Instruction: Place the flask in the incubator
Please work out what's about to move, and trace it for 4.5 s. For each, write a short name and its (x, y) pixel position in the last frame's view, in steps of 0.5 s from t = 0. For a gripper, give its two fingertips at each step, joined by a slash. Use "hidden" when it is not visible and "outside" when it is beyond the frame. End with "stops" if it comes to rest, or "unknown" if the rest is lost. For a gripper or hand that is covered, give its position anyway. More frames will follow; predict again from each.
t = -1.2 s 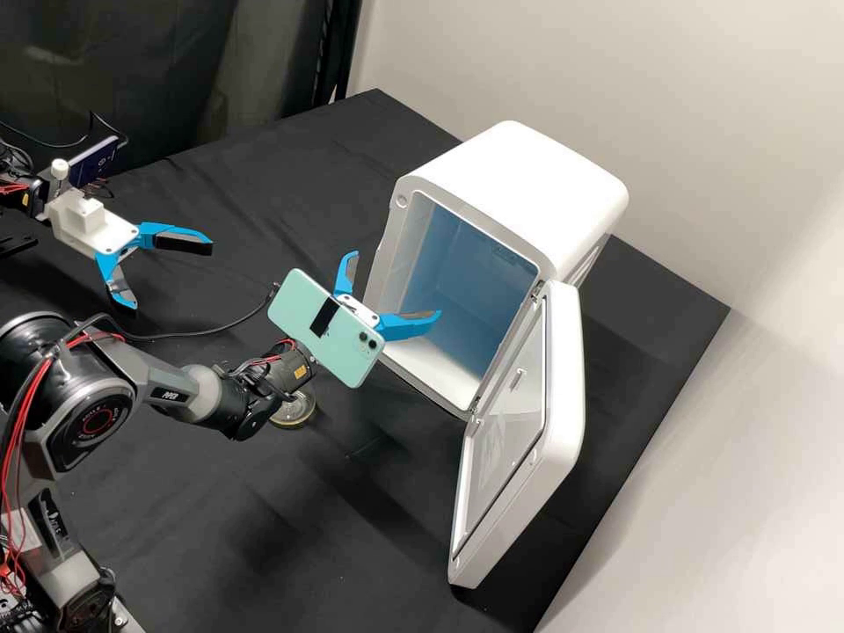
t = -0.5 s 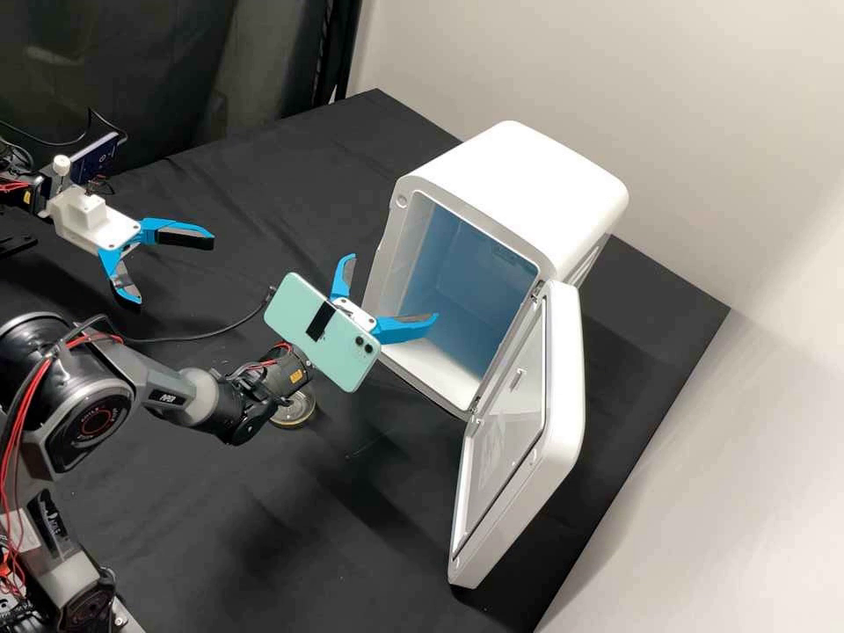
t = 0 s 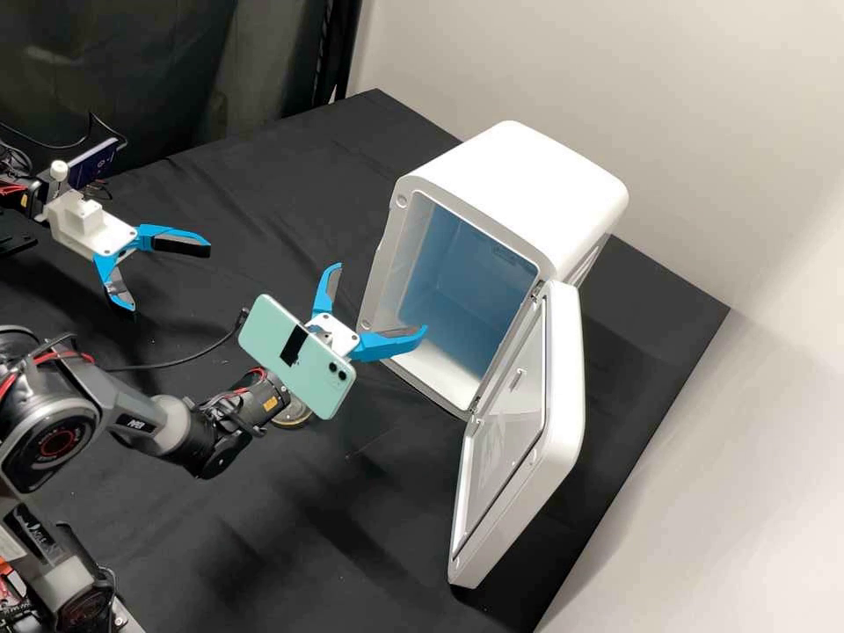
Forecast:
right gripper: (340, 264)/(427, 327) (302, 270)/(396, 320) (270, 279)/(368, 318) (247, 291)/(348, 323) (230, 310)/(332, 335) (241, 318)/(341, 353) (261, 315)/(356, 369) (247, 315)/(342, 367) (238, 322)/(332, 370) (232, 331)/(326, 378)

